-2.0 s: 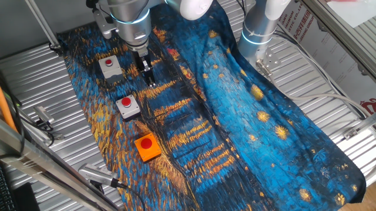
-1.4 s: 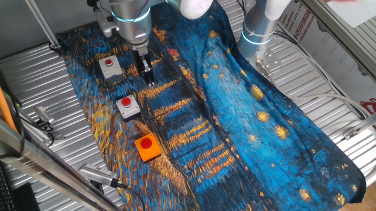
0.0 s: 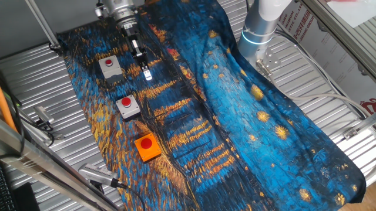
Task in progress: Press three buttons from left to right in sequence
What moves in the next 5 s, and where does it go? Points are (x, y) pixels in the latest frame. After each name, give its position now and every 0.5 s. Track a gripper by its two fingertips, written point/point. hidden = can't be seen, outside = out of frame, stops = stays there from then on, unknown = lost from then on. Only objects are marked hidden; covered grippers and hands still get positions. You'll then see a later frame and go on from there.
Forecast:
gripper: (150, 79)/(150, 79) (150, 79)/(150, 79) (150, 79)/(150, 79) (149, 78)/(149, 78) (149, 78)/(149, 78) (143, 73)/(143, 73) (132, 62)/(132, 62) (126, 63)/(126, 63) (119, 59)/(119, 59) (115, 59)/(115, 59) (108, 59)/(108, 59)

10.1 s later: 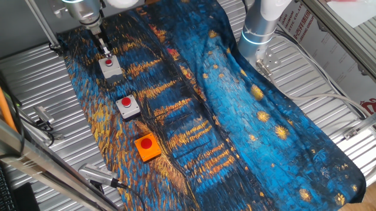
gripper: (109, 58)/(109, 58) (108, 57)/(108, 57) (103, 55)/(103, 55) (103, 58)/(103, 58) (104, 60)/(104, 60) (105, 64)/(105, 64) (106, 64)/(106, 64) (104, 65)/(104, 65) (108, 63)/(108, 63) stops

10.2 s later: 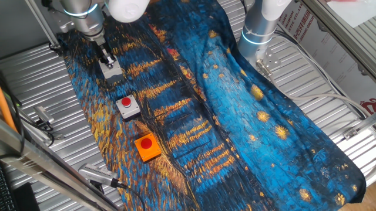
gripper: (110, 68)/(110, 68) (111, 68)/(111, 68) (110, 68)/(110, 68) (110, 73)/(110, 73) (118, 83)/(118, 83) (123, 93)/(123, 93) (124, 93)/(124, 93) (127, 98)/(127, 98) stops

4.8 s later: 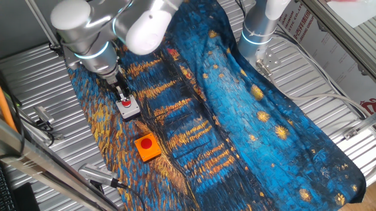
gripper: (127, 99)/(127, 99) (132, 104)/(132, 104) (140, 111)/(140, 111) (143, 115)/(143, 115) (141, 119)/(141, 119) (142, 117)/(142, 117) (142, 117)/(142, 117) (142, 117)/(142, 117) (142, 117)/(142, 117) (142, 117)/(142, 117) (143, 123)/(143, 123)

